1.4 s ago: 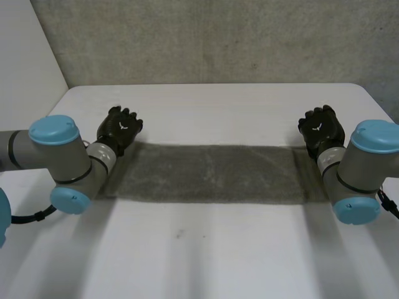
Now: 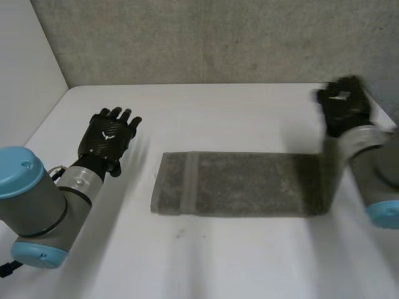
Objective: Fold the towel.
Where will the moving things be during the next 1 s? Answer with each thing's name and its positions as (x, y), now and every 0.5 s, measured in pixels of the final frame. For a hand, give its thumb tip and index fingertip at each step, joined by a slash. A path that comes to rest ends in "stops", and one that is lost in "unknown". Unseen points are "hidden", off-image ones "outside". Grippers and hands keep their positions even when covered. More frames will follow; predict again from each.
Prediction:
gray towel: (255, 181) (216, 181) (217, 181)
left robot hand: (116, 174)/(140, 119) (118, 169)/(143, 113) (202, 183)/(226, 121)
right robot hand: (324, 114)/(317, 100) (166, 189)/(159, 176) (267, 215)/(252, 165)

